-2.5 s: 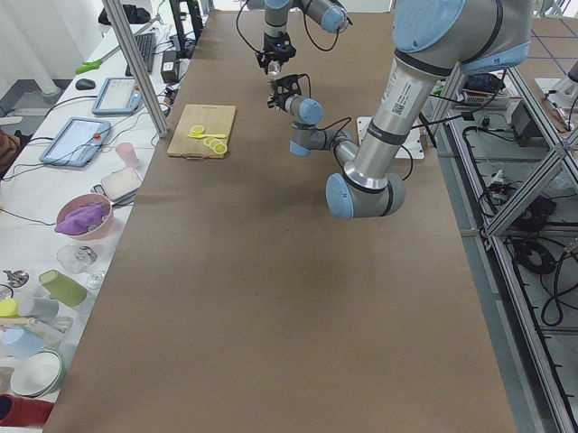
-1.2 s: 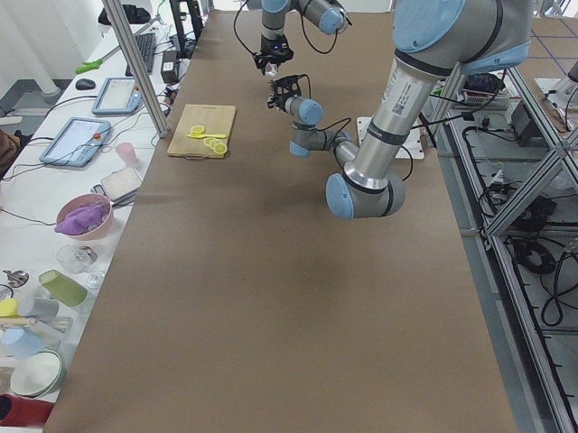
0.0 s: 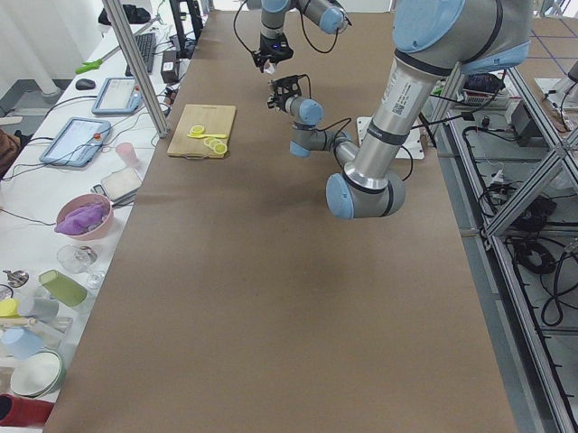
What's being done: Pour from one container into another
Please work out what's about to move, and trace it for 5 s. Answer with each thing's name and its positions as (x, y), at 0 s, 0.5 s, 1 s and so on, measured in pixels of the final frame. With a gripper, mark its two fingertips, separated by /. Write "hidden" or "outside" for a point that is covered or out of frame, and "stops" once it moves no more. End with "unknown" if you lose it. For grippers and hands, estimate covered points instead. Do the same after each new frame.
small clear glass cup: (269, 68) (269, 68) (270, 68) (272, 69) (272, 66) (271, 59) (268, 50) (265, 41) (262, 31) (259, 25) (256, 24)
steel jigger: (273, 94) (273, 94) (273, 94) (273, 94) (273, 96) (272, 97) (269, 102) (265, 108) (261, 115) (262, 123) (268, 133)
robot's left gripper: (273, 97)/(277, 96) (273, 97)/(277, 96) (273, 97)/(277, 96) (273, 97)/(277, 96) (273, 98)/(277, 97) (272, 100)/(277, 98) (269, 103)/(274, 102) (263, 106)/(267, 105) (258, 117)/(261, 115) (255, 125)/(259, 123) (263, 137)/(266, 134)
robot's right gripper: (276, 73)/(265, 76) (275, 73)/(264, 76) (275, 72)/(265, 76) (277, 73)/(266, 77) (280, 75)/(269, 79) (279, 68)/(268, 71) (276, 59)/(264, 61) (269, 46)/(258, 46) (267, 38)/(256, 38) (267, 34)/(256, 34) (264, 33)/(254, 33)

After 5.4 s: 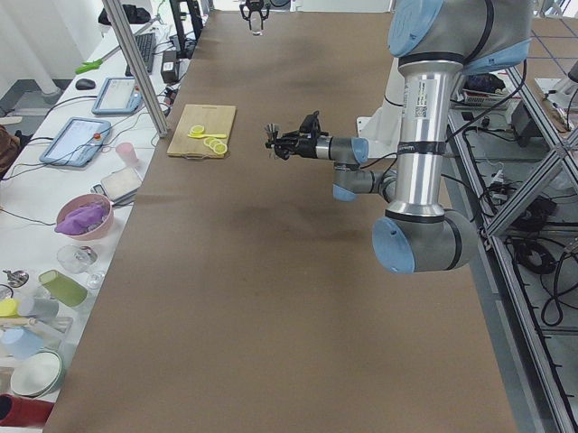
small clear glass cup: (256, 26) (256, 30) (256, 34) (256, 37) (257, 36) (261, 33) (264, 32) (263, 34) (263, 37) (263, 44) (265, 52)
steel jigger: (272, 142) (277, 159) (277, 178) (278, 194) (278, 191) (277, 180) (276, 171) stops
robot's left gripper: (266, 146)/(269, 143) (273, 166)/(275, 163) (274, 185)/(276, 181) (274, 199)/(275, 195) (274, 195)/(276, 191) (273, 182)/(274, 179) (273, 175)/(274, 172) stops
robot's right gripper: (264, 36)/(254, 37) (264, 40)/(254, 41) (264, 43)/(254, 44) (263, 46)/(254, 46) (265, 45)/(255, 45) (273, 43)/(264, 43) (270, 42)/(261, 40) (269, 44)/(260, 42) (268, 47)/(259, 44) (267, 54)/(259, 51) (270, 63)/(261, 61)

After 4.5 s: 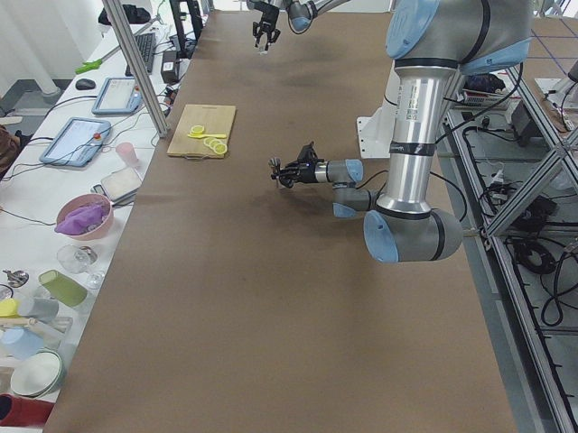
small clear glass cup: (263, 45) (266, 53) (268, 61) (270, 65) (271, 68) stops
robot's left gripper: (272, 177)/(274, 174) (272, 176)/(273, 173) (271, 176)/(273, 172) (270, 175)/(272, 172) (270, 175)/(272, 172) (270, 176)/(272, 173) (271, 177)/(272, 173) (270, 177)/(273, 173) (270, 177)/(274, 171) (271, 180)/(279, 166) (278, 178)/(286, 164)
robot's right gripper: (267, 55)/(259, 52) (270, 64)/(262, 61) (273, 69)/(265, 66) (275, 72)/(267, 70) (275, 75)/(267, 72) (276, 77)/(268, 74) (276, 78)/(268, 74) (276, 78)/(268, 74) (279, 77)/(266, 72) (279, 76)/(265, 70) (277, 69)/(263, 63)

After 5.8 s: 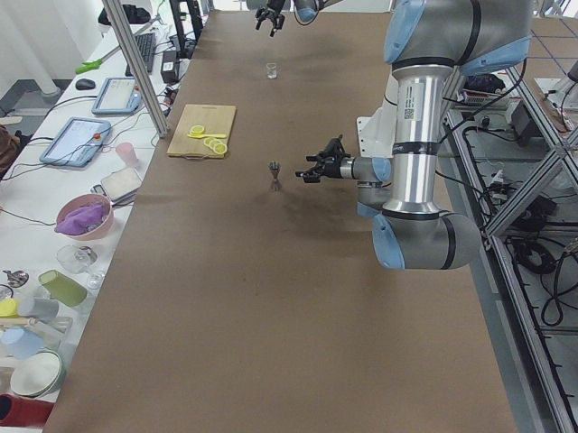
robot's left gripper: (298, 171)/(308, 157) (300, 156)/(313, 142) (287, 142)/(302, 130) (266, 145)/(281, 133) (258, 162)/(273, 147) (253, 184)/(267, 168) (259, 209)/(268, 188) (253, 231)/(259, 208) (242, 257)/(244, 230) (228, 299)/(232, 269) (226, 317)/(230, 284)
robot's right gripper: (272, 38)/(260, 32) (269, 25)/(261, 19) (272, 15)/(270, 9) (280, 11)/(283, 5) (286, 9)/(290, 2) (288, 7)/(293, 0) (288, 5)/outside (283, 6)/outside stops

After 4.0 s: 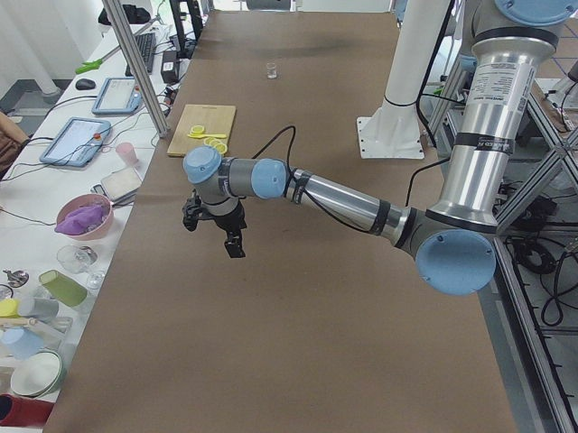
robot's left gripper: (242, 257)/(244, 230) (229, 298)/(232, 268) (226, 317)/(230, 285) (235, 311)/(238, 279) (238, 304)/(242, 272) (240, 302)/(244, 270) (244, 303)/(247, 271) stops

